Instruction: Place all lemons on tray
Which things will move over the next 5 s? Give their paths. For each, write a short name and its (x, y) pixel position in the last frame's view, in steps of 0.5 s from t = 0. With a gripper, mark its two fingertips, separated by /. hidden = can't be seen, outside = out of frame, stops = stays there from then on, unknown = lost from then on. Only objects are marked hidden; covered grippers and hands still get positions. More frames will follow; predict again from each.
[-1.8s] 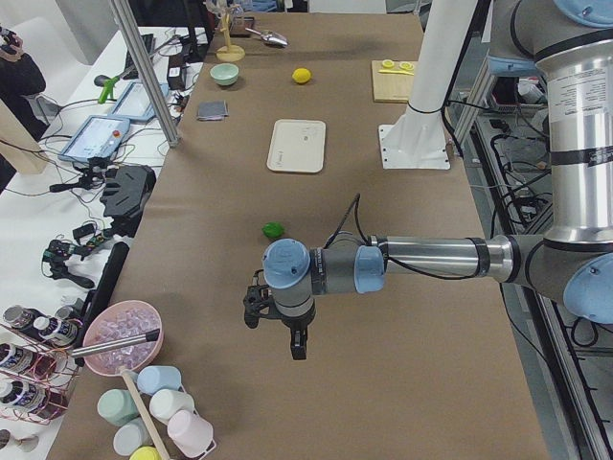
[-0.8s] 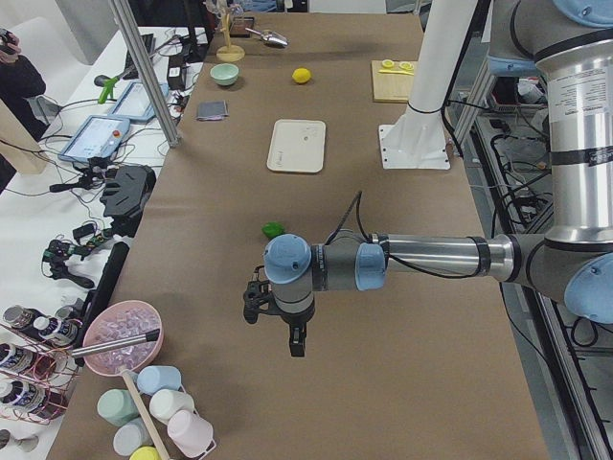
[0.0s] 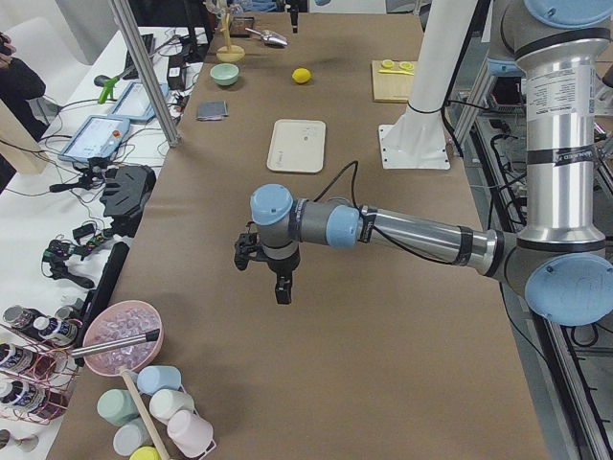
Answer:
green lime-like lemon: hidden hidden hidden (273, 230) (273, 230) (271, 227) (265, 217) (262, 203) (264, 181) (268, 162) (276, 155)
left gripper: (284, 304)/(284, 296) (276, 279)/(279, 272) (269, 254)/(273, 248) (265, 236)/(270, 230) (268, 236)/(272, 229) (267, 233)/(272, 225) (262, 224)/(267, 215) (260, 209)/(264, 200) (262, 187)/(265, 178) (268, 168)/(270, 159) (277, 161)/(278, 152)
right gripper: (295, 34)/(295, 30) (296, 46)/(296, 42) (297, 59)/(296, 54) (298, 69)/(297, 64) (300, 74)/(299, 69) (302, 78)/(300, 72) (302, 80)/(300, 73) (301, 80)/(300, 73) (295, 82)/(294, 75) (288, 93)/(287, 85) (291, 104)/(289, 96)

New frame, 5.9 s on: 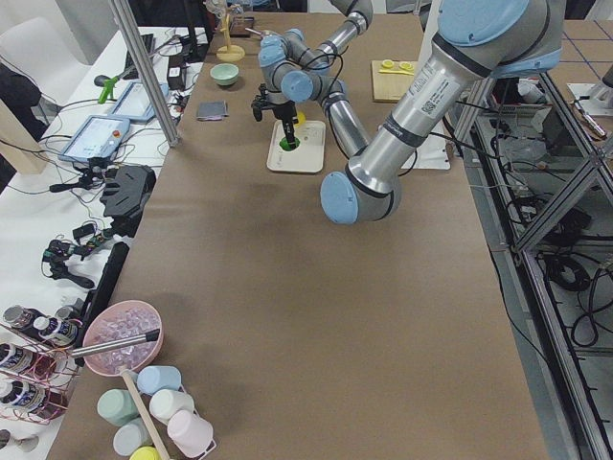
green lime-like lemon: (289, 144) (294, 145) (298, 147) (299, 146) (301, 143) (305, 142) stops
left gripper: (292, 149)/(290, 141) (297, 150)/(295, 142) (301, 150)/(299, 143) (304, 149)/(300, 142) (306, 145)/(301, 139) (301, 147)/(297, 141) (295, 150)/(292, 143) (289, 184)/(285, 178) (283, 231)/(277, 226) (277, 278)/(269, 273) (285, 308)/(279, 302)
right gripper: (295, 123)/(293, 115) (291, 125)/(290, 117) (285, 120)/(284, 112) (276, 97)/(275, 91) (273, 68)/(273, 63) (284, 52)/(284, 48) (296, 37)/(296, 33) outside outside outside outside

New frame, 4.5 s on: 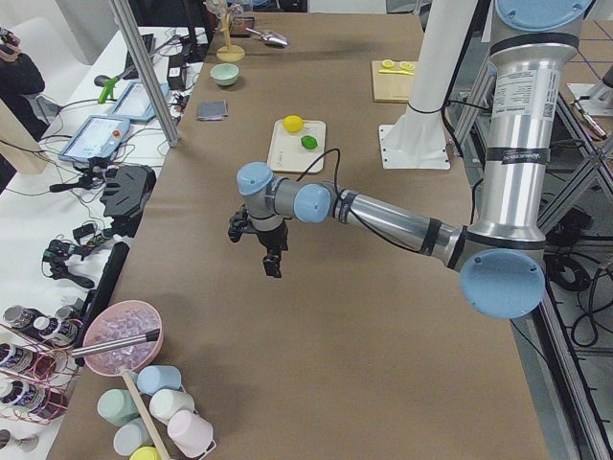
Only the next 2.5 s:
left gripper: (277, 278)/(269, 273) (285, 308)/(279, 302) (293, 338)/(290, 331) (301, 368)/(300, 360) stops

